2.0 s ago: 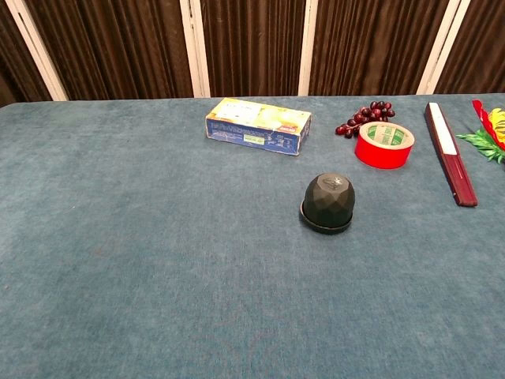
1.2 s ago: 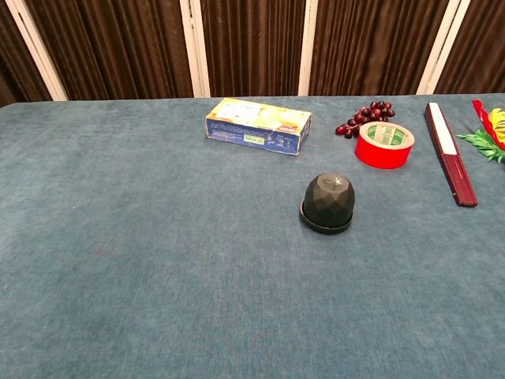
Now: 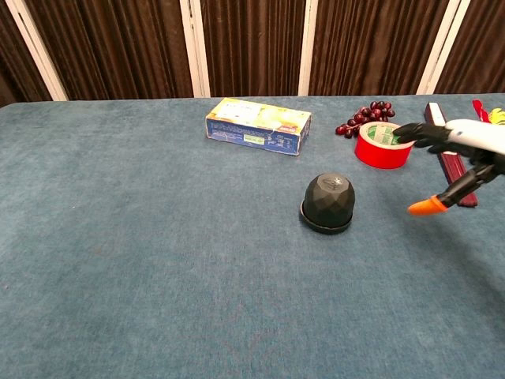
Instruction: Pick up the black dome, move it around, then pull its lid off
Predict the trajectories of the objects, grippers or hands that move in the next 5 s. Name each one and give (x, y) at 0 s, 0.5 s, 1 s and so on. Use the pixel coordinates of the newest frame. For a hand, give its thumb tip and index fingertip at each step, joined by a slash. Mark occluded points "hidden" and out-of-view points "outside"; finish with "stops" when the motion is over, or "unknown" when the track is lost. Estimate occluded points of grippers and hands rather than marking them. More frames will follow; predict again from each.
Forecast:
black faceted dome lid: (328, 201) (328, 201) (328, 201) (328, 201) (327, 200) (327, 200) (327, 200) (326, 198) (322, 184) (320, 146) (341, 57)
black round dice tray: (326, 213) (326, 213) (326, 213) (326, 213) (324, 212) (324, 212) (324, 212) (323, 211) (318, 199) (313, 161) (331, 71)
robot hand with orange thumb tip: (410, 209)/(394, 133) (370, 229)/(353, 156) (342, 237)/(325, 170) (325, 238)/(311, 174) (318, 235)/(305, 178) (319, 235)/(305, 182) (320, 236)/(308, 184) (319, 233)/(311, 182) (314, 219)/(307, 168) (310, 180)/(306, 128) (324, 65)/(325, 41)

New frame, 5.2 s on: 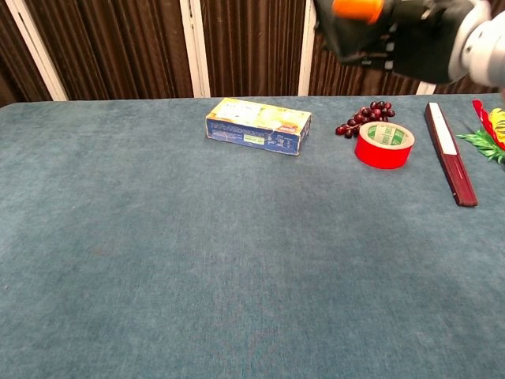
black faceted dome lid: (353, 14) (376, 6) (413, 56) (369, 38) (403, 28) (428, 50) (413, 16) (389, 90) (380, 136) (375, 171) (370, 190)
black round dice tray: (342, 28) (365, 19) (406, 68) (353, 51) (387, 48) (417, 66) (396, 33) (376, 108) (372, 152) (370, 184) (365, 204)
robot hand with orange thumb tip: (334, 6)/(335, 0) (357, 28)/(363, 0) (399, 99)/(388, 41) (346, 50)/(353, 12) (379, 71)/(387, 0) (410, 93)/(405, 28) (383, 48)/(396, 0) (368, 126)/(372, 66) (368, 175)/(359, 113) (369, 209)/(350, 155) (365, 228)/(345, 176)

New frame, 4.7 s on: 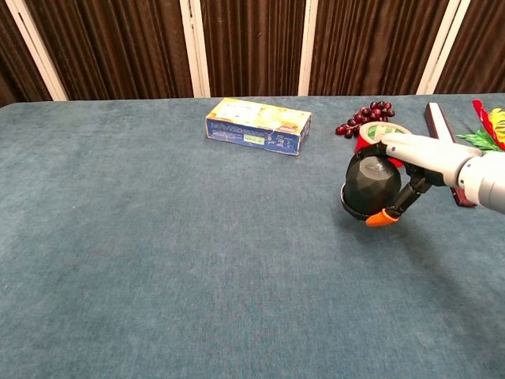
black faceted dome lid: (372, 185) (368, 194) (364, 205) (363, 211) (363, 213) (363, 212) (361, 194) (373, 174) (422, 174) (433, 205) (429, 213)
black round dice tray: (368, 199) (364, 208) (360, 220) (359, 223) (359, 225) (359, 226) (352, 223) (345, 220) stops
robot hand with orange thumb tip: (368, 223)/(347, 171) (364, 231)/(344, 180) (361, 242)/(341, 189) (364, 245)/(335, 182) (366, 239)/(337, 183) (366, 233)/(343, 189) (363, 214)/(344, 173) (374, 193)/(356, 150) (425, 193)/(406, 150) (436, 223)/(415, 183) (440, 226)/(413, 176)

